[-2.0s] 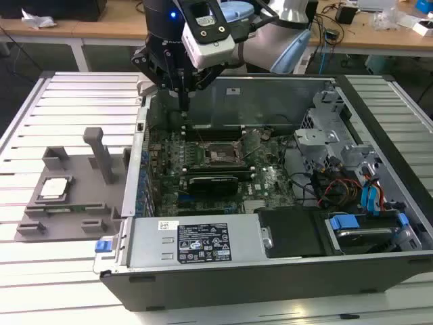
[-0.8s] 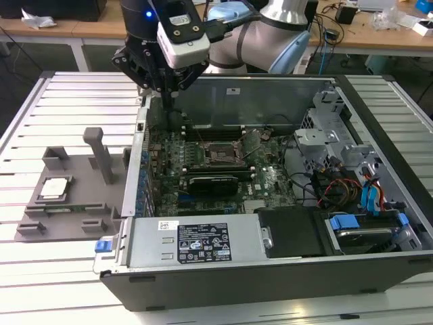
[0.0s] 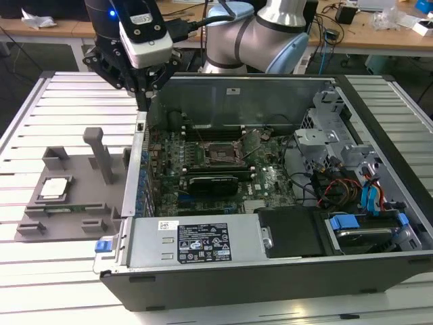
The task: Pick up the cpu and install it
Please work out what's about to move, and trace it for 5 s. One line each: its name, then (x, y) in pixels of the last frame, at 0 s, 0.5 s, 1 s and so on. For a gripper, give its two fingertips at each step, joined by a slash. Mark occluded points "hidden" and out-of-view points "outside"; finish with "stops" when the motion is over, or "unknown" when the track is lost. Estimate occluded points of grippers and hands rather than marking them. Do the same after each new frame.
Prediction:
gripper: (150, 111)/(149, 111) (142, 111)/(141, 111) (134, 111)/(134, 111) (127, 111)/(127, 111) (121, 111)/(121, 111) (109, 111)/(109, 111) (99, 111)/(99, 111) (91, 112)/(91, 112) (82, 112)/(82, 112) (72, 112)/(72, 112) (61, 112)/(61, 112)

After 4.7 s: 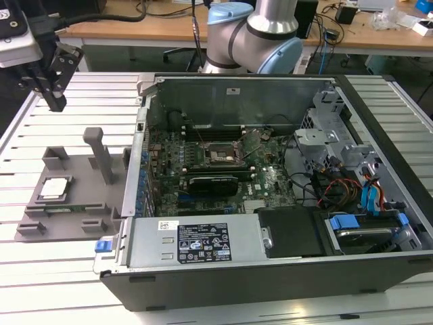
gripper: (68, 112)/(67, 112) (58, 112)/(58, 112) (51, 112)/(51, 112) (44, 112)/(43, 112) (35, 112)/(35, 112) (28, 112)/(28, 112) (22, 112)/(22, 112) (16, 112)/(15, 112) (8, 112)/(8, 112) (2, 112)/(2, 112) outside

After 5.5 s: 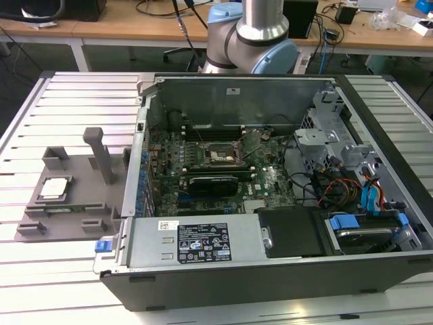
gripper: outside outside outside outside outside outside outside (0, 113)/outside stops

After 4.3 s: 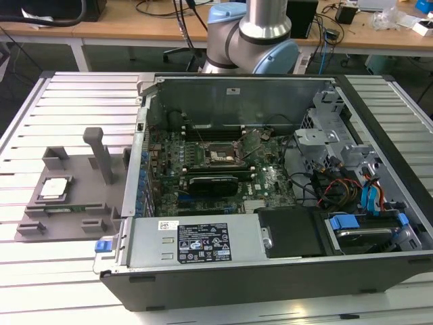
gripper: (1, 113)/(0, 113) (1, 113)/(1, 113) (1, 113)/(1, 113) (13, 113)/outside (19, 112)/outside (19, 113)/outside (21, 114)/outside (24, 116)/outside (26, 119)/outside (28, 121)/outside (29, 123)/outside

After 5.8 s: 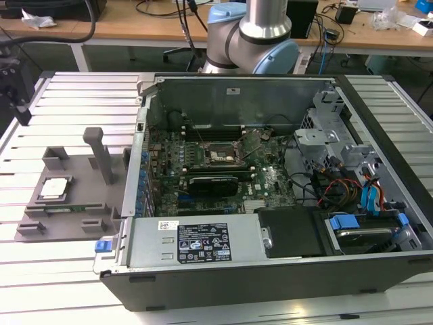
gripper: (31, 125)/outside (32, 127)/outside (33, 128)/outside (34, 130)/outside (34, 131)/outside (35, 133)/outside (36, 134)/outside (37, 136)/(0, 137) (38, 137)/(1, 138) stops

